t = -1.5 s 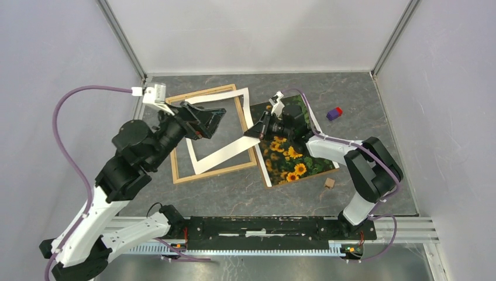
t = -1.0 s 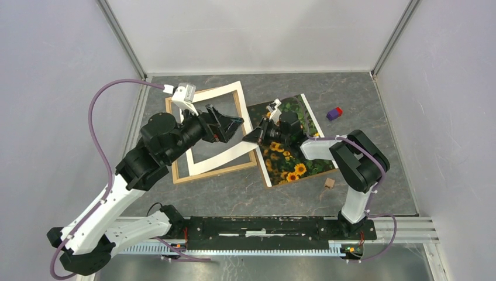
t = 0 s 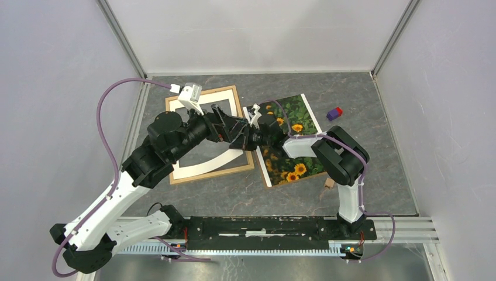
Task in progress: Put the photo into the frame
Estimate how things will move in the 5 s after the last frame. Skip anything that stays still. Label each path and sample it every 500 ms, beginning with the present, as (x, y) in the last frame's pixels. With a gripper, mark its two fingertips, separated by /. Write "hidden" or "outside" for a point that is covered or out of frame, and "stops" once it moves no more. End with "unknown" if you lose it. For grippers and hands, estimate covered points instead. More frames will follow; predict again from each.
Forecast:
robot's left gripper: (228, 116)/(246, 119) (229, 116)/(247, 119) (229, 117)/(247, 120) (243, 144)/(260, 145) (258, 178)/(274, 173) (263, 178)/(280, 172) (264, 177)/(280, 170) (265, 177)/(281, 170) (267, 177)/(282, 170) (275, 170)/(289, 162) (268, 178)/(283, 168)
robot's right gripper: (230, 147)/(230, 147) (234, 151)/(243, 151) (245, 152)/(258, 147) (288, 165)/(307, 159) (315, 151)/(335, 154) (320, 149)/(339, 152) (319, 148)/(337, 150) (318, 147)/(336, 149) stops

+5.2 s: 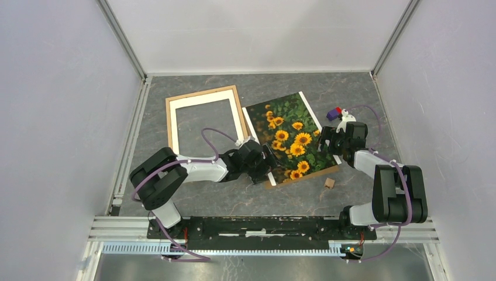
sunflower photo: (289, 136) (289, 135) (290, 132) (292, 132) (238, 89) (166, 104) (169, 120) (195, 130) (202, 131) (207, 132) (208, 133)
robot's left gripper: (269, 177)/(284, 166) (275, 171)/(285, 160) (273, 163)/(278, 158) (274, 157)/(274, 157) (234, 122)/(234, 122) (133, 115)/(133, 115) (190, 139)/(190, 139) (211, 147)/(211, 147) (225, 148)/(225, 148) (234, 146)/(249, 151) (208, 111)/(234, 114)
robot's right gripper: (315, 145)/(332, 147) (314, 145)/(332, 147) (314, 145)/(331, 147) (315, 147)/(332, 149) (322, 150)/(341, 153) (312, 153)/(330, 154) (310, 153)/(327, 154) (308, 153)/(325, 154) (306, 153)/(323, 154) (291, 157)/(305, 156) (255, 163)/(264, 163)

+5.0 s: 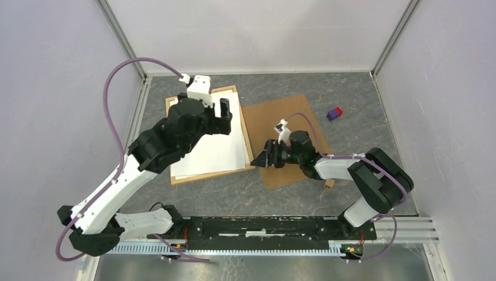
robot's left gripper: (207, 110)/(232, 114) (211, 110)/(235, 116) (198, 108)/(223, 113) (194, 108)/(219, 112) (194, 108)/(219, 112) (196, 108)/(220, 112) stops
robot's right gripper: (252, 163)/(261, 163) (235, 160)/(246, 159) (231, 162)/(243, 161) (226, 155)/(233, 157) (229, 159)/(236, 163) (228, 161)/(231, 163) (232, 159)/(232, 159) (237, 151)/(237, 151) (240, 154)/(240, 154) (235, 150)/(235, 150) (236, 151)/(239, 151)

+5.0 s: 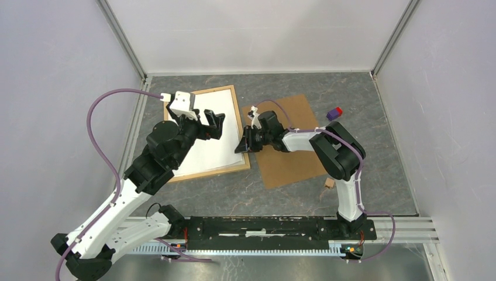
robot's left gripper: (199, 109)/(223, 113) (202, 110)/(225, 114) (204, 110)/(227, 114) (212, 120)/(234, 123) (173, 149)/(194, 141) (169, 166)/(187, 153) (176, 167)/(193, 155) (178, 165)/(195, 153) (183, 147)/(200, 136) (228, 153)/(246, 153) (248, 174)/(265, 174)
robot's right gripper: (236, 151)/(239, 151) (242, 147)/(252, 144) (256, 166)/(269, 160) (269, 157)/(285, 148) (275, 160)/(290, 151) (273, 159)/(288, 150) (273, 159)/(288, 149) (273, 159)/(288, 150) (273, 159)/(288, 150) (274, 161)/(289, 151) (289, 159)/(306, 152)

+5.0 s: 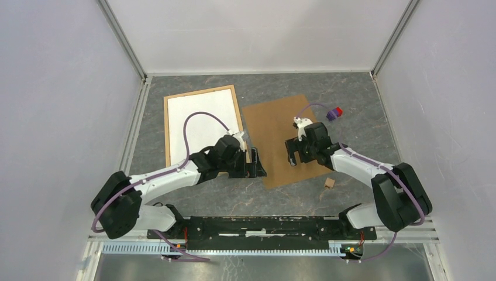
robot's left gripper: (248, 174)/(265, 174) (255, 181)/(273, 176) (255, 178)/(273, 173) (263, 173)/(280, 167) (276, 158)/(293, 153) (256, 161)/(275, 157) (246, 176)/(266, 171) (258, 172)/(276, 166) (262, 170)/(279, 164) stops
robot's right gripper: (289, 159)/(307, 152) (316, 150)/(335, 151) (316, 150)/(334, 153) (314, 150)/(330, 152) (308, 156)/(323, 156) (309, 158)/(325, 159) (307, 160)/(326, 159) (308, 158)/(327, 157) stops

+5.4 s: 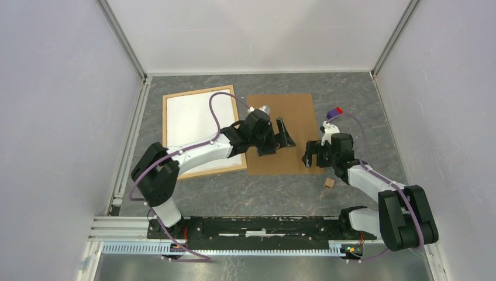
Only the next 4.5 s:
robot's left gripper: (277, 151)/(294, 144) (255, 147)/(275, 143) (246, 133)/(266, 132) (240, 139)/(259, 135) (241, 139)/(260, 137) (244, 136)/(263, 133) (243, 141)/(262, 139) (249, 143)/(268, 137) (254, 142)/(271, 134) (267, 139)/(282, 129)

